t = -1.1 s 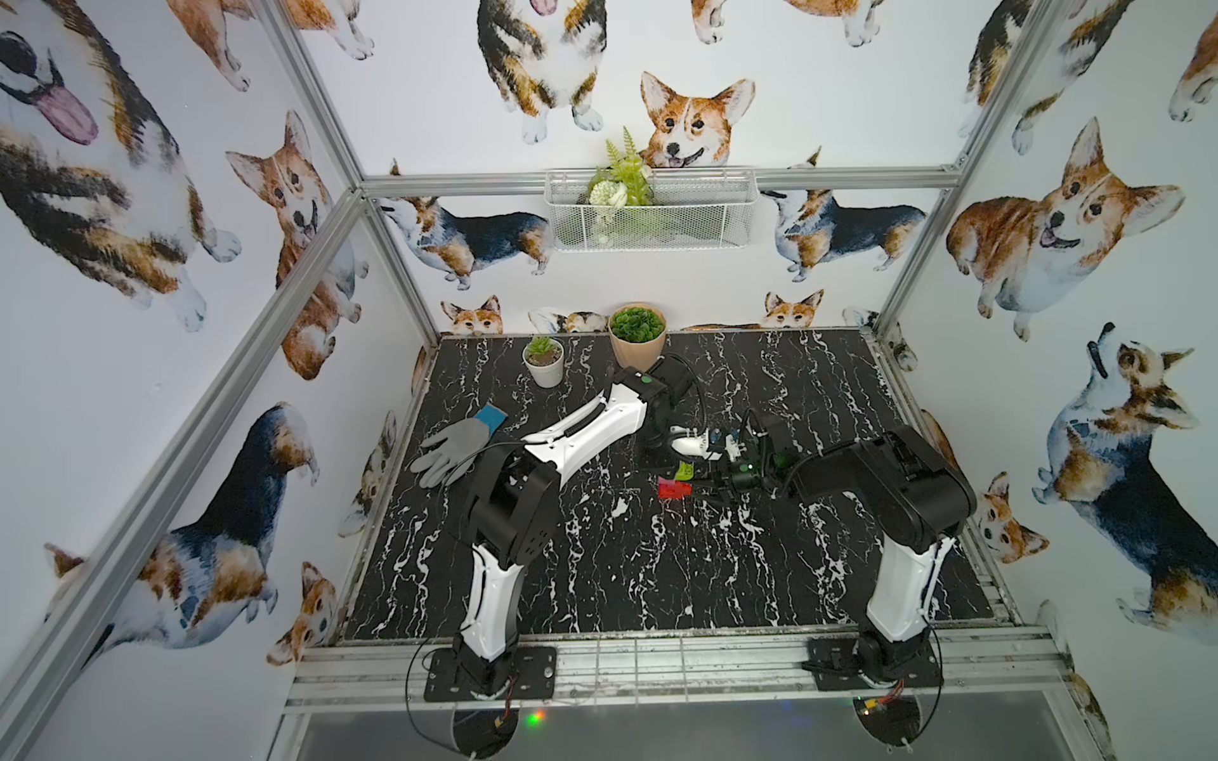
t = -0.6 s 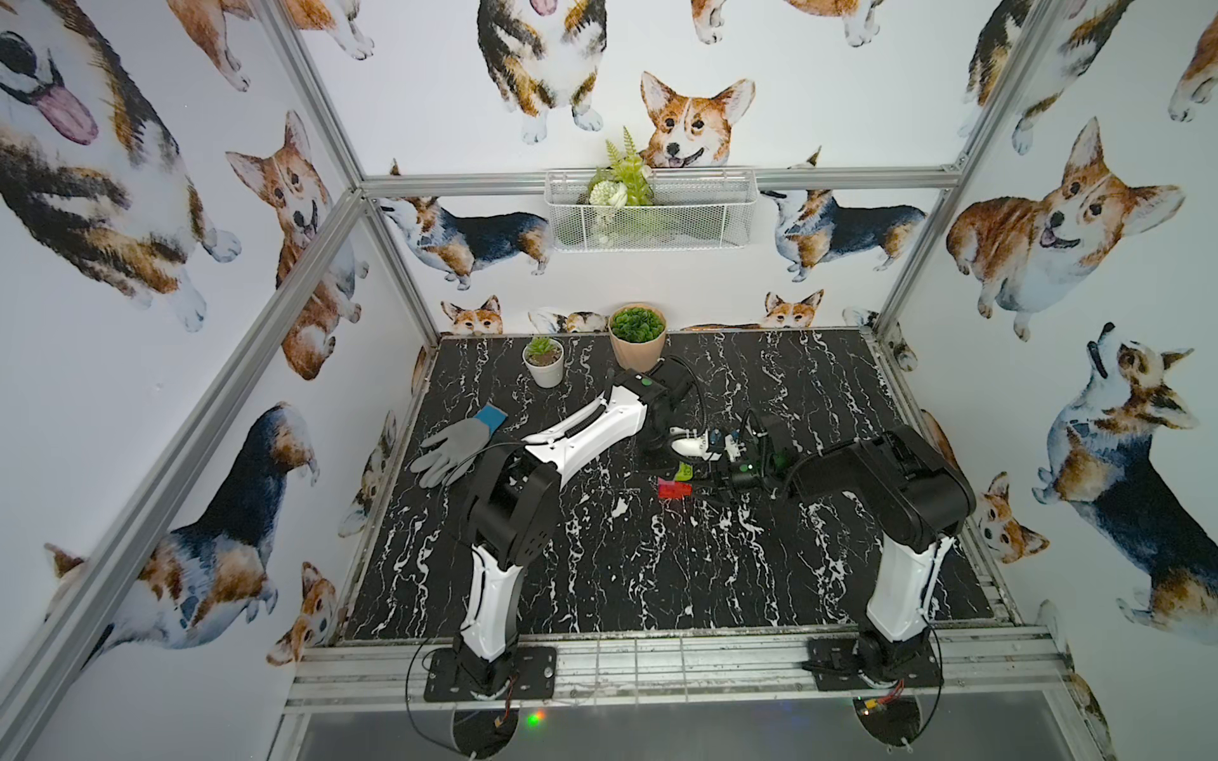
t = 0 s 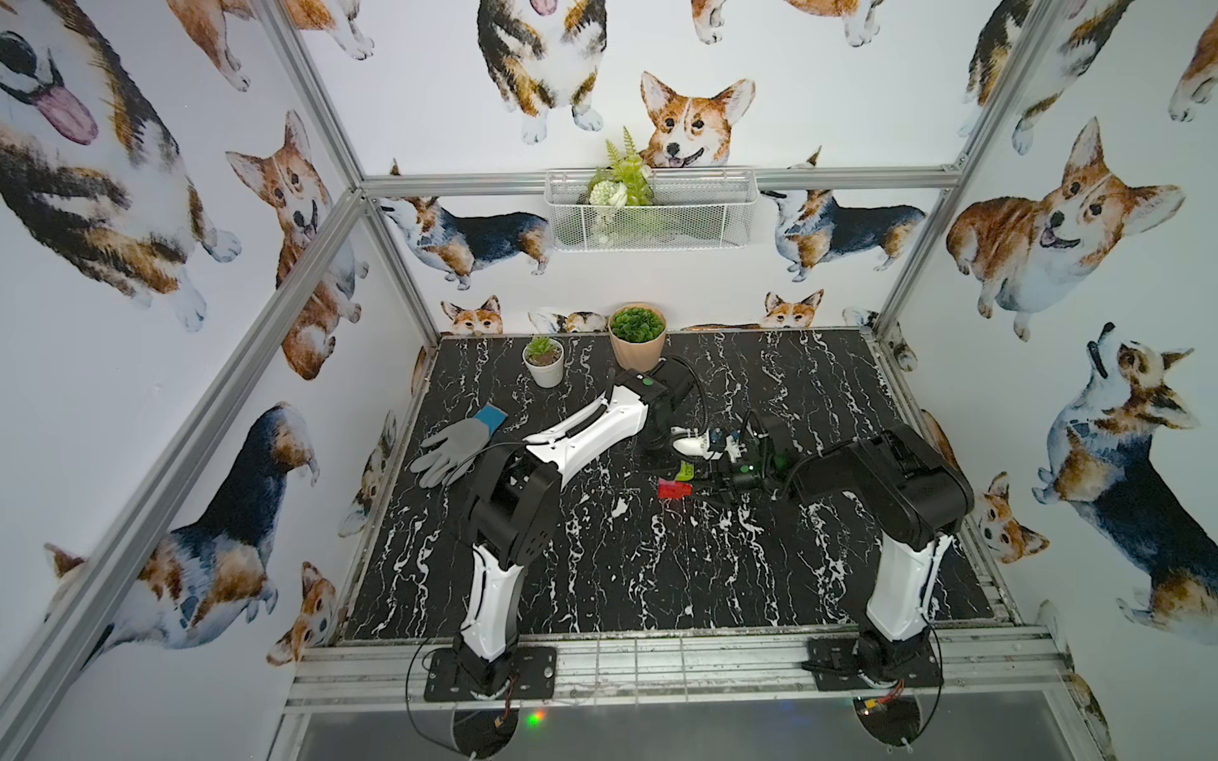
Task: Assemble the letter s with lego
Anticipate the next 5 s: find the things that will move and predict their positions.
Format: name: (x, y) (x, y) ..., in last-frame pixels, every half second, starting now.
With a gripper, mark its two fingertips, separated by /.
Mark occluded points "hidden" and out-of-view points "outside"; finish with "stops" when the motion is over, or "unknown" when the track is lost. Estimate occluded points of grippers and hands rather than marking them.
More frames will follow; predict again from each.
left gripper: (668, 478)/(672, 468) (670, 478)/(674, 468) (670, 478)/(674, 468) (669, 478)/(674, 469) (666, 479)/(673, 469) (638, 475)/(656, 460) (603, 475)/(627, 458) (589, 480)/(614, 465) stops
right gripper: (691, 485)/(693, 474) (691, 485)/(693, 474) (691, 486)/(693, 474) (692, 487)/(693, 476) (696, 486)/(696, 474) (719, 463)/(720, 453) (732, 489)/(733, 473) (695, 497)/(698, 483) (684, 497)/(687, 484) stops

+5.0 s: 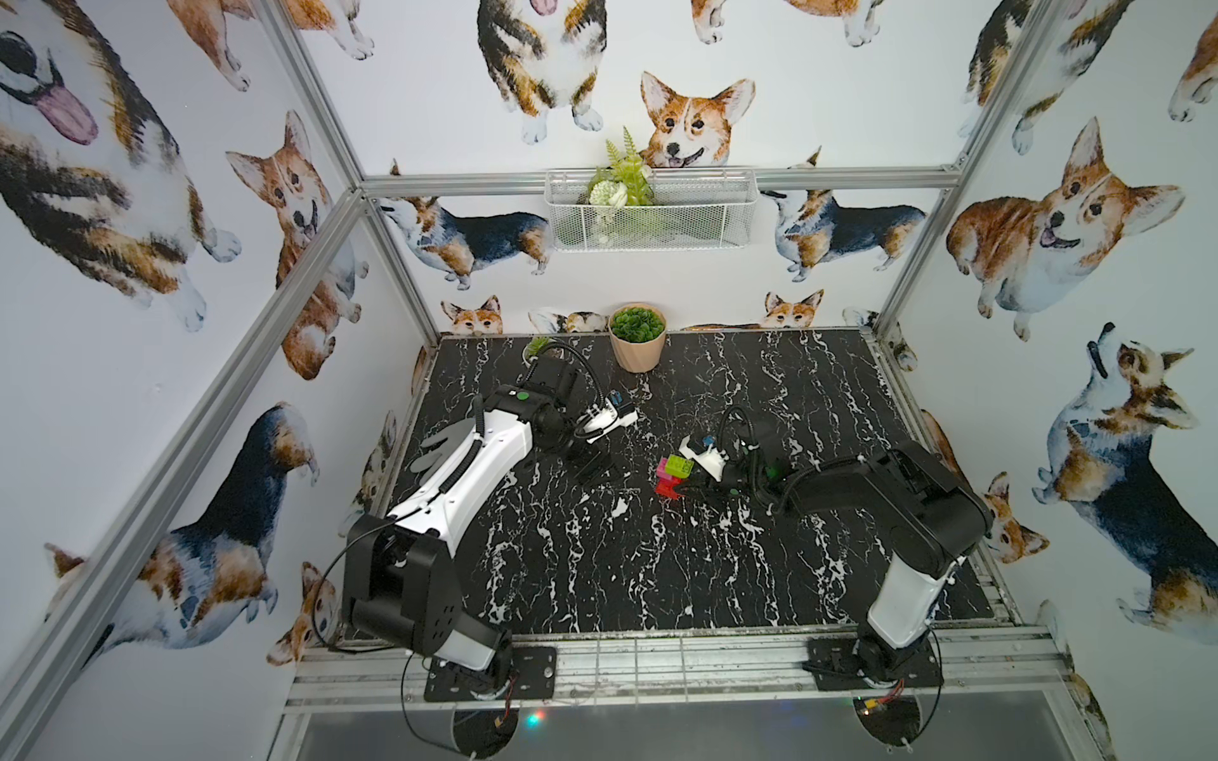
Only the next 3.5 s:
left gripper: (588, 481)/(611, 466) (586, 484)/(611, 466) (582, 489)/(605, 472) (573, 487)/(599, 468) (577, 488)/(602, 471) (561, 484)/(582, 467) (533, 482)/(550, 466) (508, 483)/(523, 470)
right gripper: (678, 491)/(683, 479) (670, 486)/(675, 474) (667, 491)/(664, 476) (659, 500)/(663, 487) (664, 495)/(668, 485) (702, 470)/(706, 461) (754, 458)/(758, 446) (799, 462)/(801, 447)

